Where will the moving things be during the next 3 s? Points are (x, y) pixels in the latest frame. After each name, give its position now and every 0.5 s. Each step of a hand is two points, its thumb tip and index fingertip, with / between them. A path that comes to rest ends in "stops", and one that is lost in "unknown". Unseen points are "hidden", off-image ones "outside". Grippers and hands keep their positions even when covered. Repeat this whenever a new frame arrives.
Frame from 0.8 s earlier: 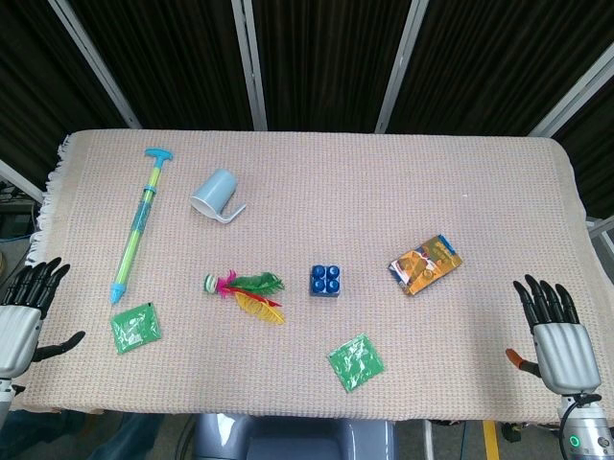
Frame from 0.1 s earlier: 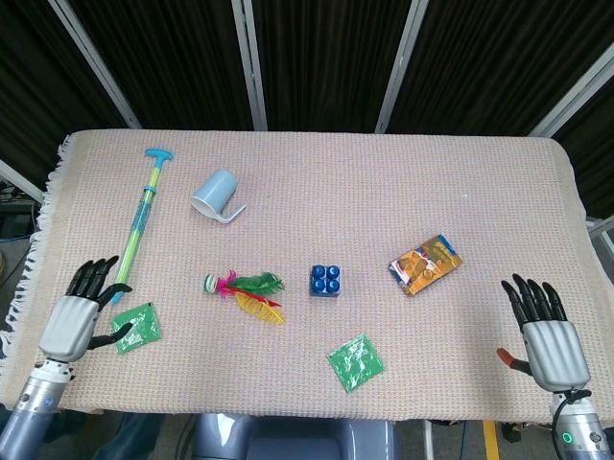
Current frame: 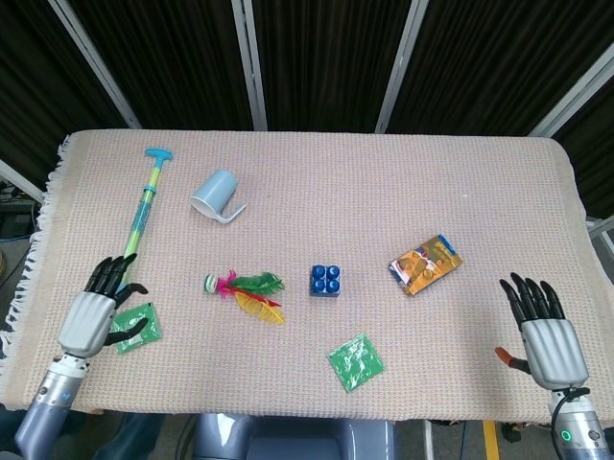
colorful feather shuttlecock: (247, 292) (247, 292) (247, 292) (247, 292) (246, 290) (221, 283) (193, 274)
left hand: (148, 319)/(148, 292) (213, 312)/(217, 288) (243, 311)/(247, 287) (268, 307)/(272, 286) (271, 296)/(274, 286) (231, 287)/(229, 280) (159, 294)/(155, 264)
right hand: (496, 348)/(500, 280) (502, 347)/(509, 277) (510, 349)/(522, 278) (518, 352)/(533, 279) (521, 356)/(537, 282) (518, 356)/(532, 283) (508, 355)/(518, 284)

